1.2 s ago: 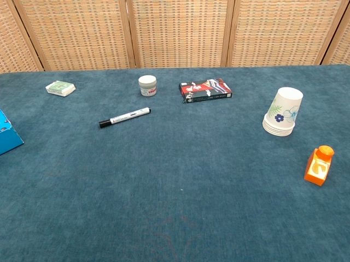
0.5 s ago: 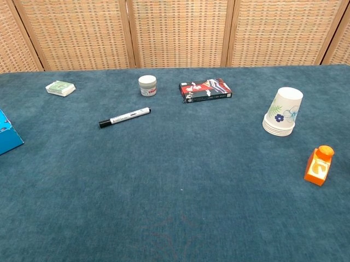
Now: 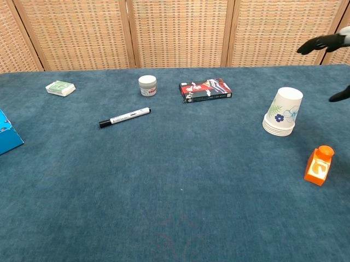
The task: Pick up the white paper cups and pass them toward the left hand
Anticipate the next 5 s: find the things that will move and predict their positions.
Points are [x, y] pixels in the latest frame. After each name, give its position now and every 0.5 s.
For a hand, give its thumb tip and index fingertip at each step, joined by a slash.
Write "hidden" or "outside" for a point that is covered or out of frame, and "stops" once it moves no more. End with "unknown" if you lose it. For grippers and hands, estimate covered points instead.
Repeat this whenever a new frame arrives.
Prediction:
single white floral paper cup: [283, 109] [283, 109] [283, 109] [279, 105] [261, 84] [220, 60] [189, 60] [183, 59] [185, 59] [190, 58] [194, 56]
stack of white floral paper cups: [282, 114] [282, 114] [282, 113] [277, 109] [259, 88] [217, 64] [184, 64] [177, 62] [180, 62] [185, 61] [188, 58]
left robot hand: outside outside outside outside outside [41, 76]/[51, 6] [93, 74]/[105, 19] [126, 77]/[138, 36] [151, 68]/[154, 41] [157, 57]/[157, 42] [159, 51]/[161, 44]
right robot hand: [330, 100]/[302, 54] [303, 109]/[284, 80] [293, 112]/[281, 89] [283, 107]/[277, 87] [268, 82]/[265, 62] [230, 54]/[233, 33] [196, 51]/[205, 35] [190, 47]/[202, 35] [193, 46]/[205, 34] [198, 47]/[210, 34] [201, 46]/[213, 33]

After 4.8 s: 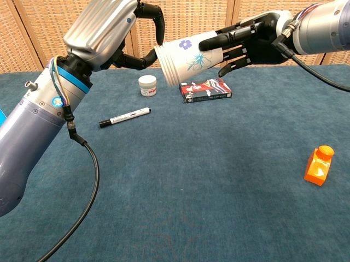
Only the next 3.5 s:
single white floral paper cup: [192, 56] [195, 55] [222, 39] [254, 61] [280, 84] [279, 111] stops
stack of white floral paper cups: [186, 58] [189, 58] [134, 69] [97, 91] [77, 127] [71, 135] [64, 155] [64, 155]
left robot hand: [158, 51]/[160, 44] [160, 52]/[162, 45] [111, 55]/[114, 48] [81, 75]/[85, 69] [67, 108]/[73, 106] [54, 126]/[109, 86] [20, 93]/[55, 26] outside
right robot hand: [200, 46]/[212, 34] [203, 45]/[215, 32] [229, 30]/[241, 18] [260, 58]/[262, 39] [284, 86]/[282, 63] [304, 103]/[293, 52] [349, 68]/[342, 22] outside

